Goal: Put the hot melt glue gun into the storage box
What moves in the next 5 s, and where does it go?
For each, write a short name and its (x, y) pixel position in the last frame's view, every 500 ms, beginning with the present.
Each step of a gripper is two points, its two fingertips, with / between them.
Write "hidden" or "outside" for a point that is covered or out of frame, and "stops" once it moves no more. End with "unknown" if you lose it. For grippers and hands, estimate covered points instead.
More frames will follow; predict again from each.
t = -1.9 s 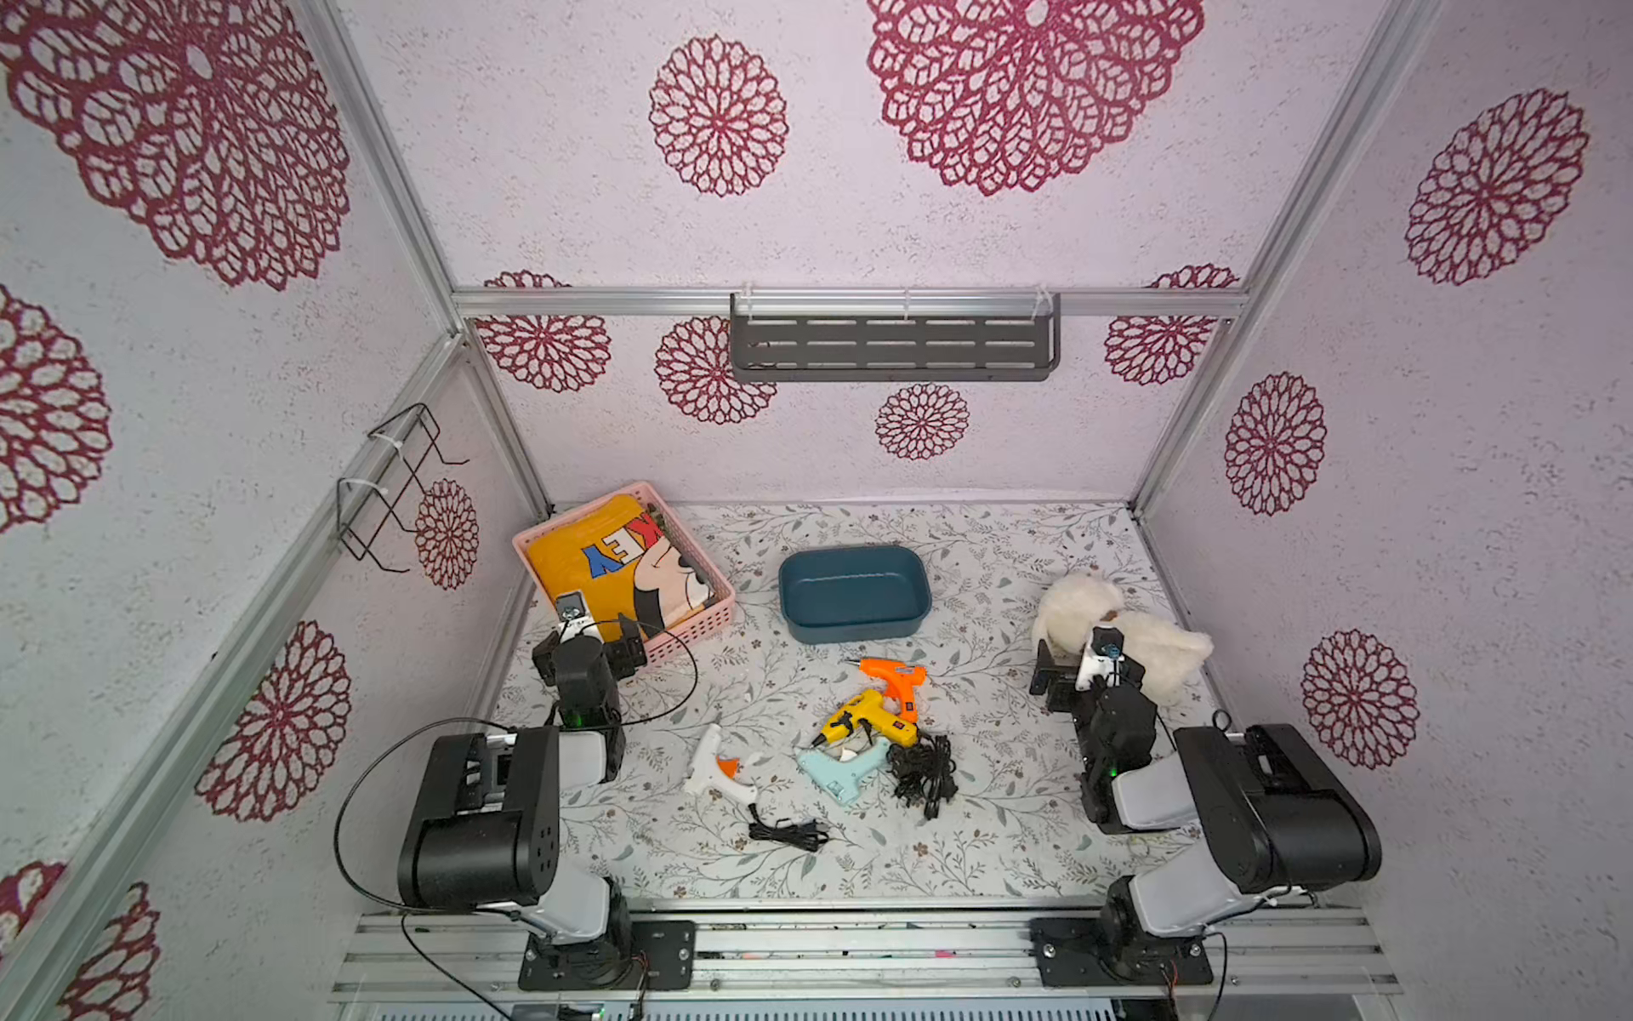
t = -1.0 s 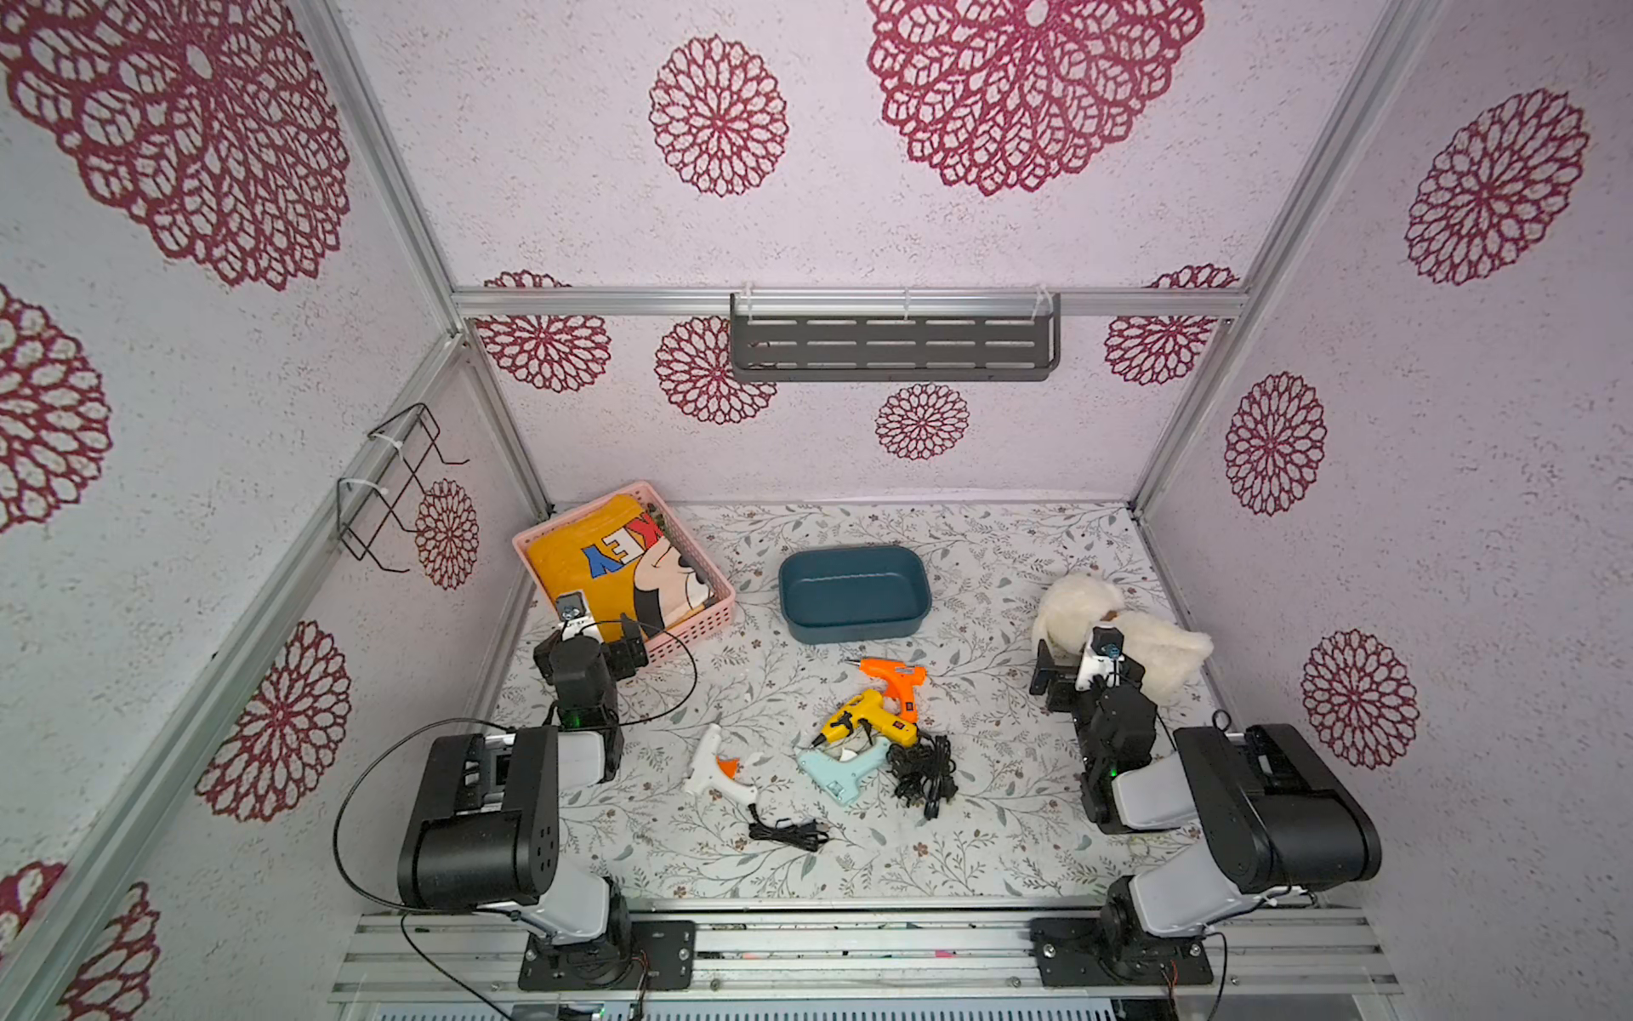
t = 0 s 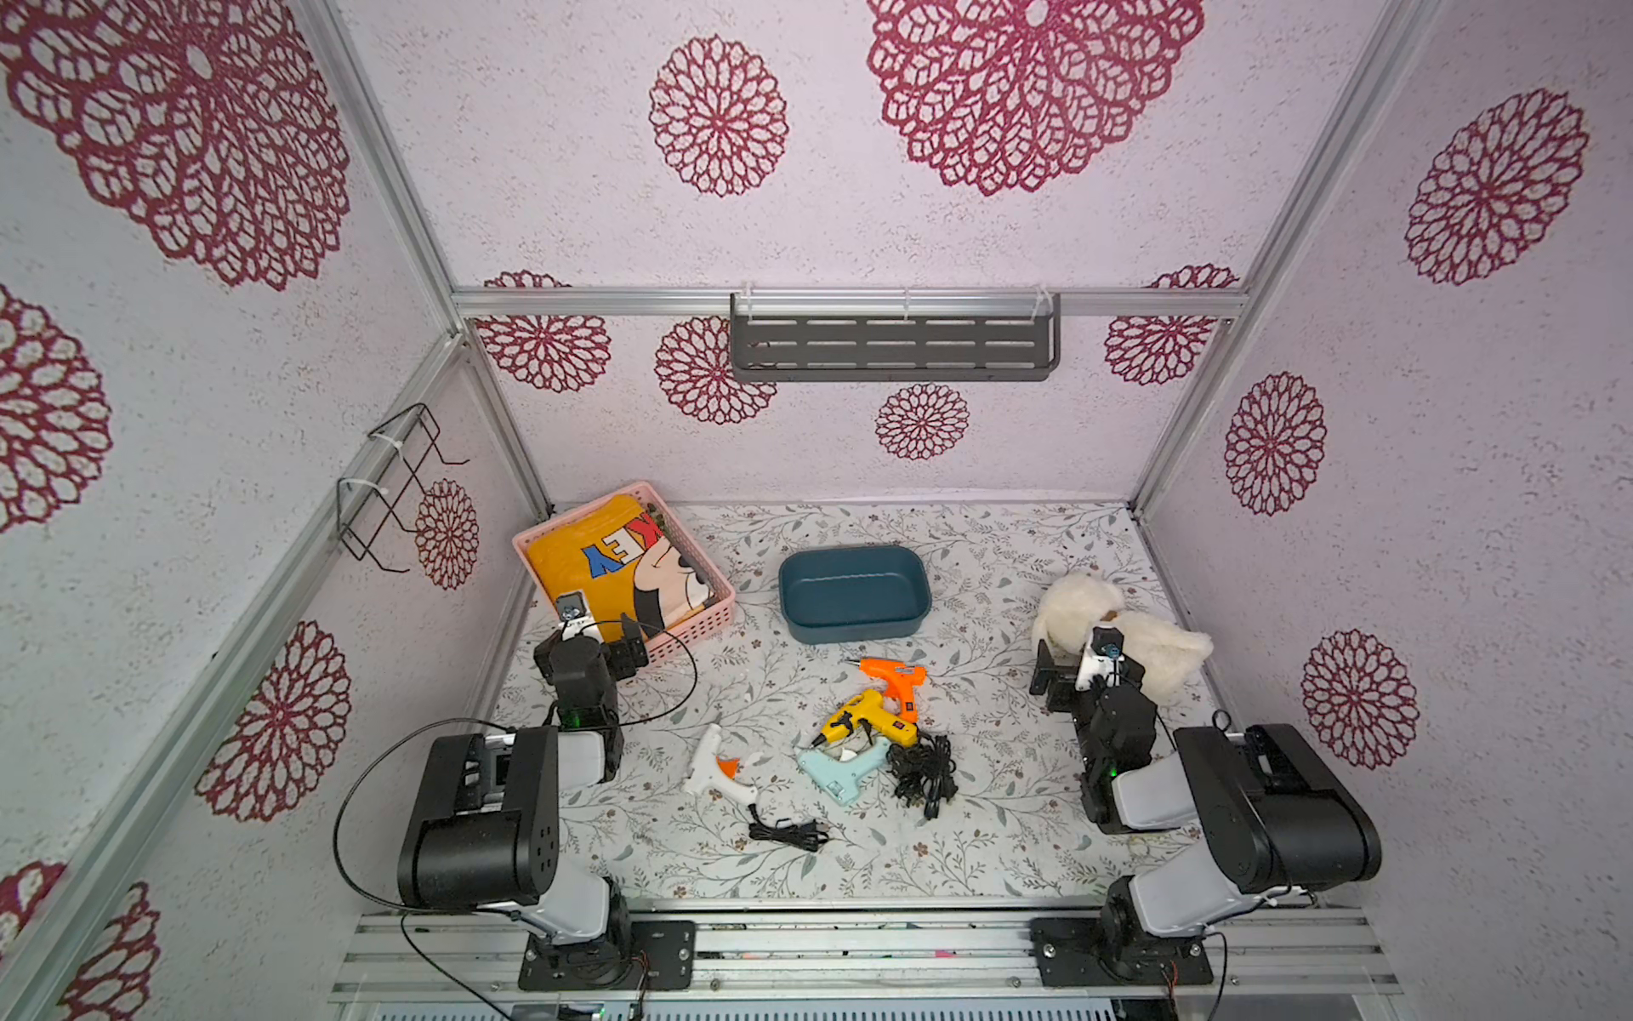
robot's left gripper: (558, 636)/(622, 619) (558, 636)/(621, 619) (558, 636)/(622, 619) (558, 636)/(622, 619) (558, 636)/(622, 619) (558, 636)/(621, 619) (558, 636)/(622, 619) (556, 591)/(624, 576) (646, 584)/(713, 583) (667, 691)/(730, 679) (692, 786)/(748, 763)
robot's right gripper: (1041, 644)/(1107, 647) (1041, 644)/(1107, 647) (1041, 644)/(1107, 647) (1041, 644)/(1107, 647) (1041, 644)/(1107, 647) (1041, 644)/(1107, 647) (1041, 644)/(1107, 647) (1042, 643)/(1109, 647) (1031, 533)/(1105, 536) (951, 594)/(1019, 585) (934, 631)/(995, 622)

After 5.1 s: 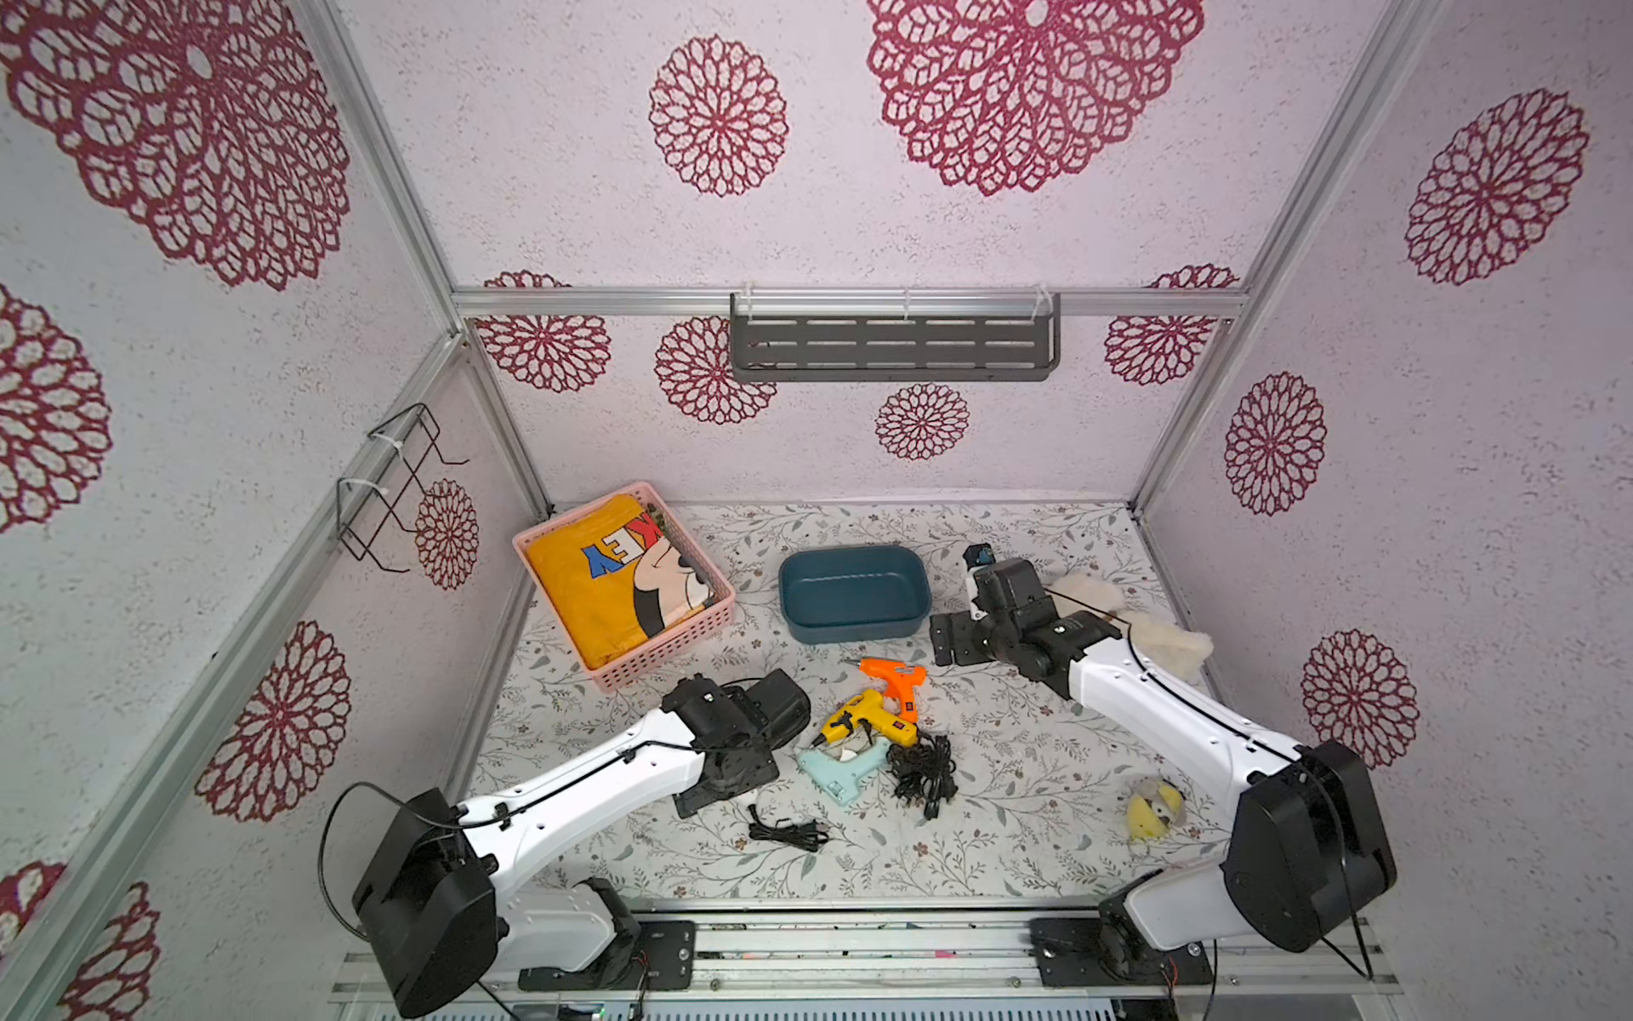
white glue gun: hidden hidden hidden hidden hidden hidden (842, 511) (876, 522) (882, 574) (872, 580) (868, 582)
robot's left gripper: (693, 794)/(748, 770) (710, 806)/(758, 775) (717, 811)/(759, 781) (727, 805)/(745, 792) (729, 778)/(750, 765) (744, 609)/(769, 606) (798, 536)/(814, 547) (840, 537)/(853, 550) (846, 591)/(856, 606) (825, 582)/(833, 597) (829, 586)/(837, 602)
robot's right gripper: (932, 633)/(993, 624) (933, 636)/(993, 628) (938, 636)/(998, 629) (937, 638)/(997, 631) (937, 640)/(996, 633) (949, 632)/(1007, 629) (972, 646)/(1031, 647) (988, 658)/(1048, 661) (990, 661)/(1049, 664) (994, 673)/(1054, 677) (997, 674)/(1057, 679)

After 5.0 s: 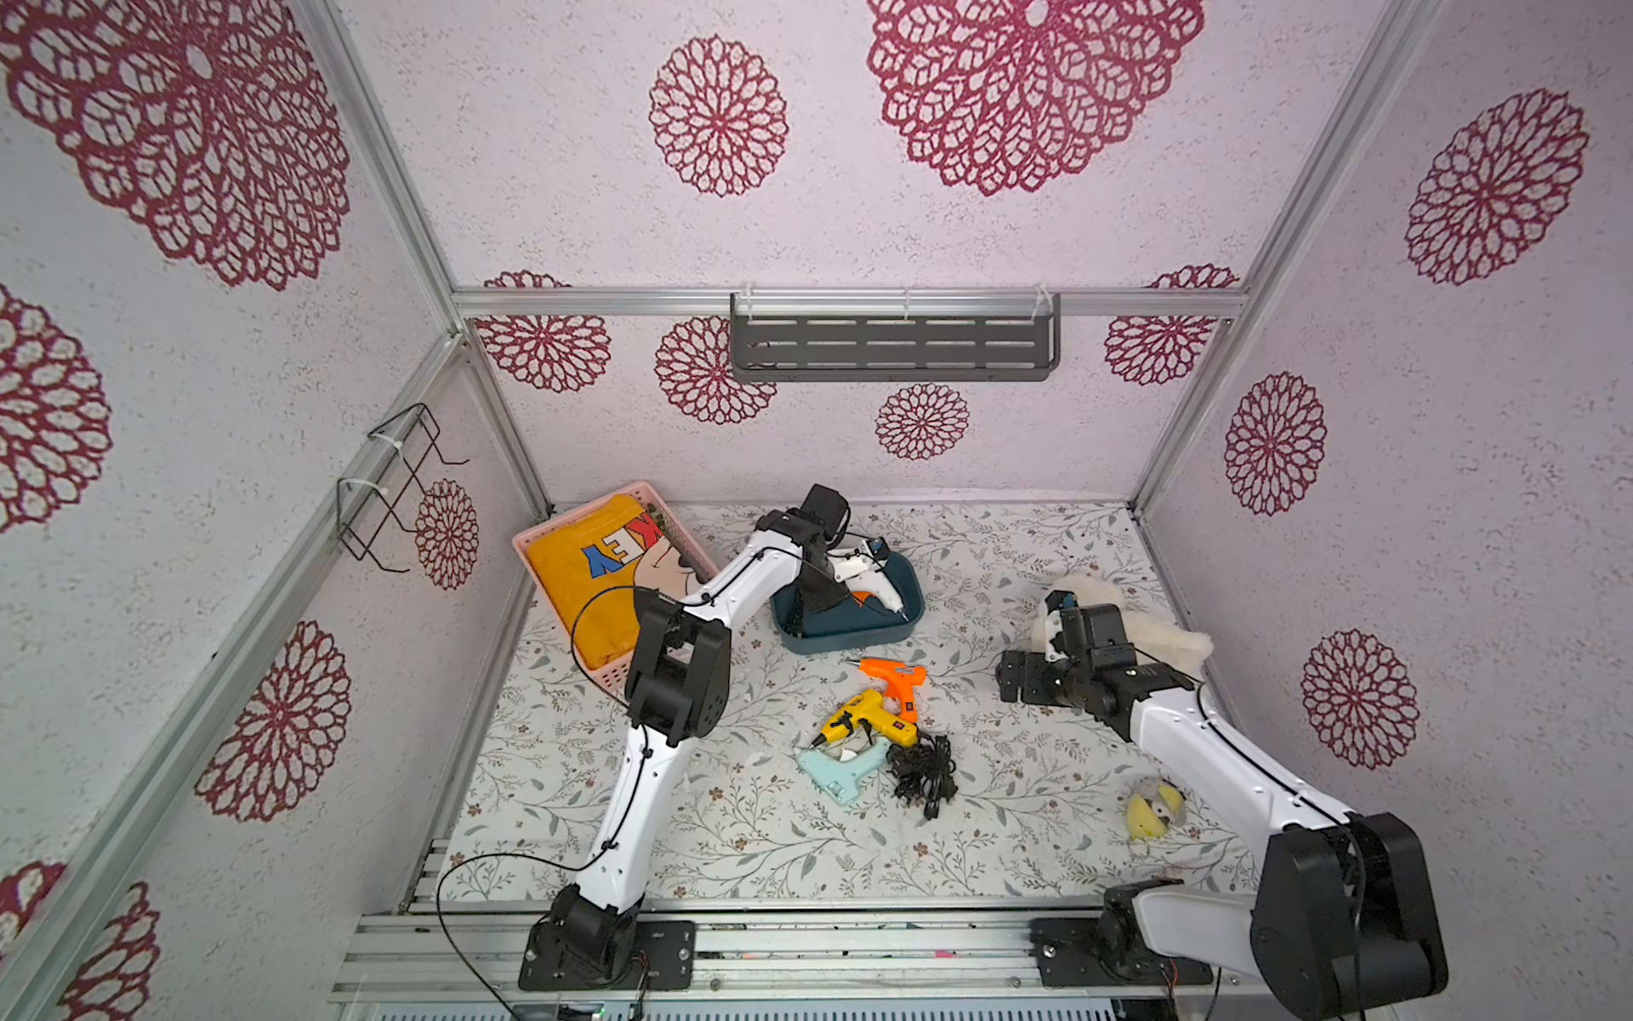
orange glue gun: (896, 679) (896, 679) (896, 679) (896, 679) (896, 679) (889, 682) (891, 683) (907, 665) (903, 645) (888, 640) (878, 636)
robot's left gripper: (830, 588)/(837, 604) (829, 591)/(843, 618) (822, 541)/(847, 582) (740, 563)/(787, 584) (705, 609)/(756, 619) (706, 605)/(757, 614) (712, 595)/(763, 604) (713, 598)/(764, 606) (742, 602)/(792, 603) (805, 584)/(835, 565) (847, 605)/(866, 581)
robot's right gripper: (997, 674)/(1057, 679) (1001, 676)/(1062, 683) (989, 662)/(1042, 669) (911, 689)/(944, 685) (900, 701)/(931, 696) (890, 710)/(922, 704) (905, 710)/(918, 708) (924, 691)/(937, 687) (924, 662)/(937, 658) (891, 667)/(900, 663) (887, 666)/(894, 660)

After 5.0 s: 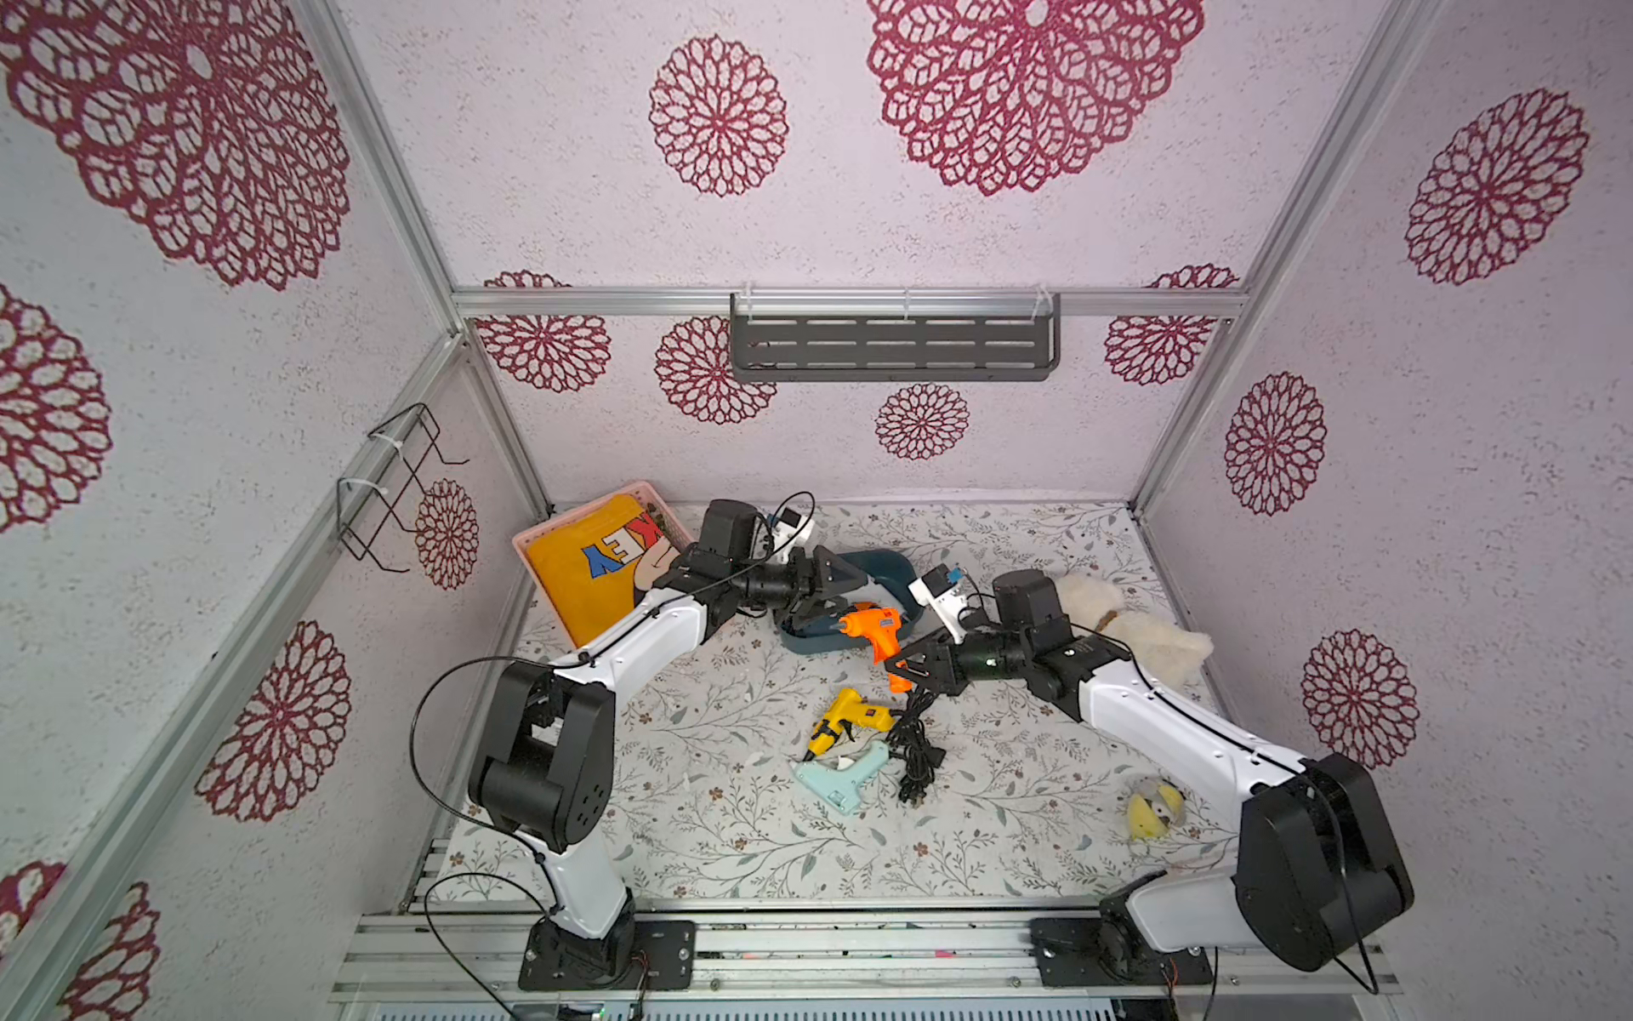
orange glue gun: (878, 636) (887, 639) (908, 620) (912, 575) (885, 551) (878, 543) (865, 533) (867, 531) (870, 526) stops
robot's left gripper: (846, 604)/(866, 580) (865, 624)/(886, 602) (856, 596)/(863, 563) (874, 547)/(863, 514) (874, 550)/(863, 517) (868, 558)/(859, 525) (874, 562)/(863, 528) stops
robot's right gripper: (886, 665)/(893, 659) (891, 664)/(898, 657) (917, 642)/(920, 637) (914, 598)/(912, 601) (882, 580)/(878, 589) (873, 562)/(869, 573) (857, 561)/(853, 571) stops

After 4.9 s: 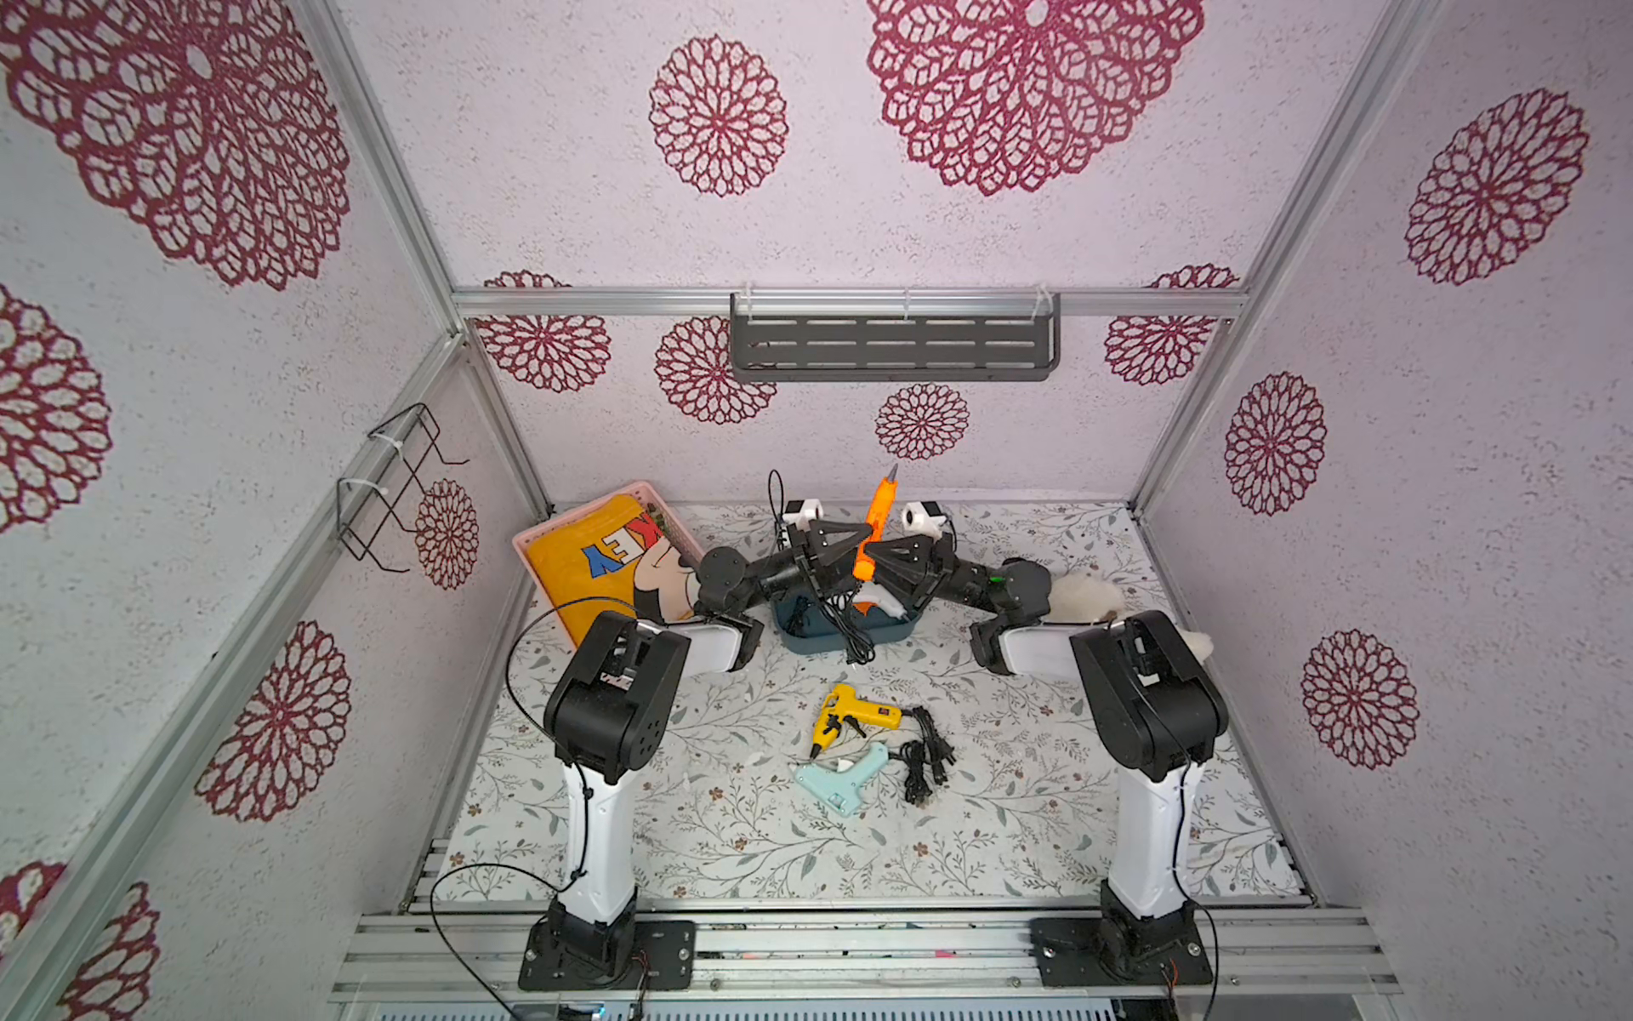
orange glue gun: (878, 521) (880, 523) (885, 531) (859, 527) (835, 533) (828, 542) (845, 539) (839, 555) (850, 588) (859, 610) (855, 610)
robot's left gripper: (880, 552)/(873, 531) (879, 554)/(876, 541) (878, 566)/(879, 556) (845, 549)/(850, 539) (819, 550)/(831, 547) (809, 558)/(822, 559) (824, 535)/(835, 542) (815, 555)/(825, 563) (833, 579)/(842, 589) (837, 606)/(849, 621) (832, 547)/(862, 581)
robot's right gripper: (862, 552)/(857, 562) (849, 568)/(839, 589) (866, 585)/(857, 609) (907, 578)/(895, 610) (933, 584)/(922, 615) (937, 595)/(927, 627) (937, 599)/(928, 629) stops

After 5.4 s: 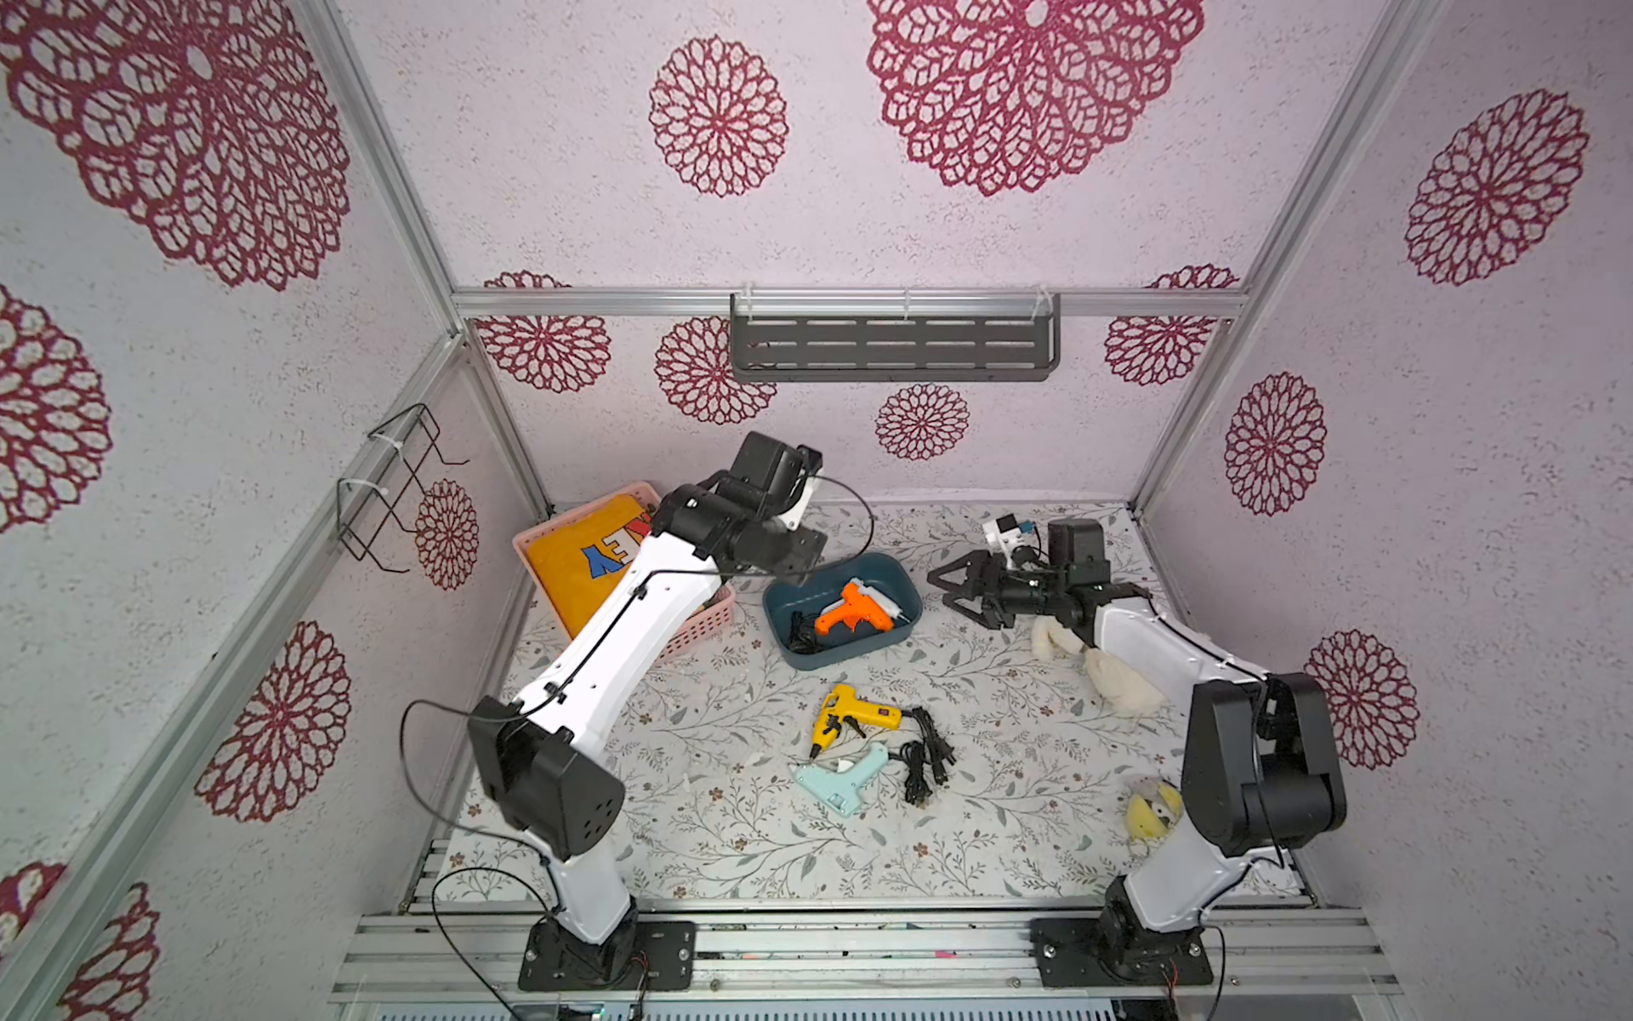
mint green glue gun: (840, 779) (840, 779) (840, 779) (840, 779) (838, 779) (838, 779) (837, 770) (869, 666) (904, 576) (906, 582) hidden
robot's left gripper: (771, 538)/(815, 558) (720, 677)/(767, 676) (716, 687)/(763, 681) (703, 695)/(750, 686) (701, 700)/(748, 691) (701, 698)/(748, 689) (700, 698)/(747, 689) (703, 640)/(747, 621) (766, 548)/(797, 520) (787, 564)/(818, 536) (737, 579)/(768, 549)
robot's right gripper: (927, 579)/(942, 600) (900, 746)/(929, 720) (890, 789)/(890, 732) (867, 802)/(858, 758) (863, 797)/(855, 754) (863, 791)/(860, 769) (865, 800)/(865, 780) (850, 624)/(865, 615) (893, 596)/(906, 608) (882, 572)/(891, 588) (854, 568)/(863, 583)

